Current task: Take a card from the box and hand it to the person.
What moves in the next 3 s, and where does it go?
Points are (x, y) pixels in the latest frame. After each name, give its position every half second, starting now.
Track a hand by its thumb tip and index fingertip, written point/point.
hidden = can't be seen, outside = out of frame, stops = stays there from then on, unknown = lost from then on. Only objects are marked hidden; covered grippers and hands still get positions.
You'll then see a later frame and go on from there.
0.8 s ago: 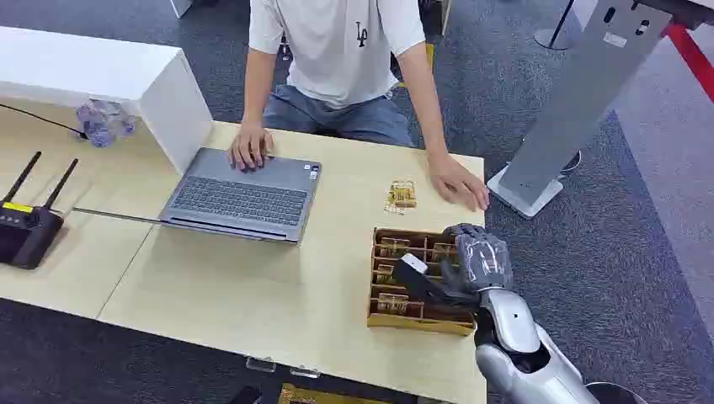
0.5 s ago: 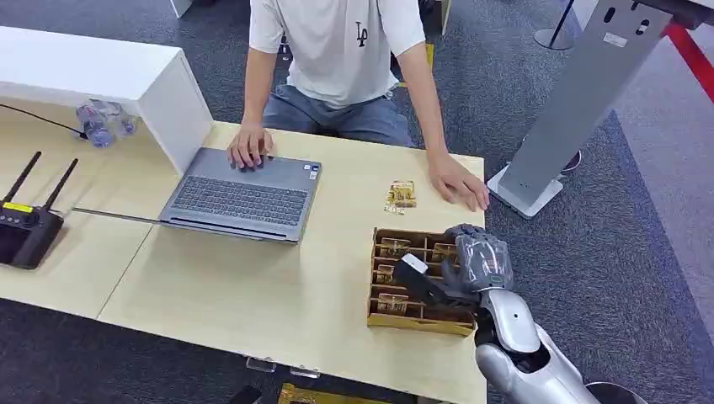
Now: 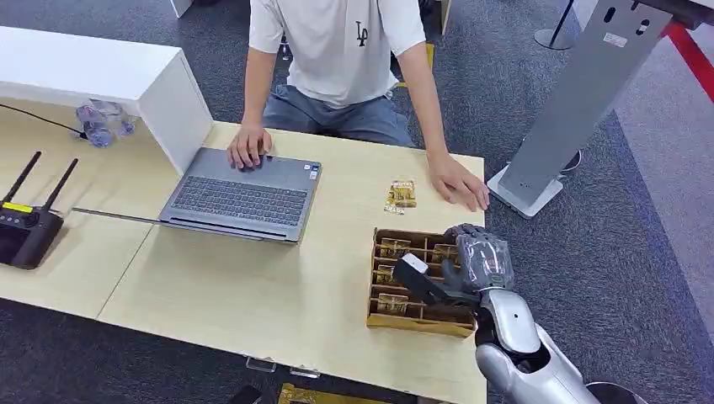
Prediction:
gold card in clear wrapper: (446, 253) (446, 253) (446, 253) (446, 253) (447, 253) (450, 250) (459, 235)
five-fingered robot hand: (445, 261)/(446, 233) (447, 254)/(447, 231) (447, 255)/(448, 237) (445, 258)/(446, 241) (445, 256)/(447, 244) (445, 252)/(448, 243) (448, 231)/(449, 222)
human hand on the right: (452, 201)/(474, 210) (451, 201)/(474, 209) (452, 201)/(474, 209) (450, 201)/(474, 209) (452, 202)/(474, 210) (434, 201)/(449, 213) (442, 204)/(433, 215)

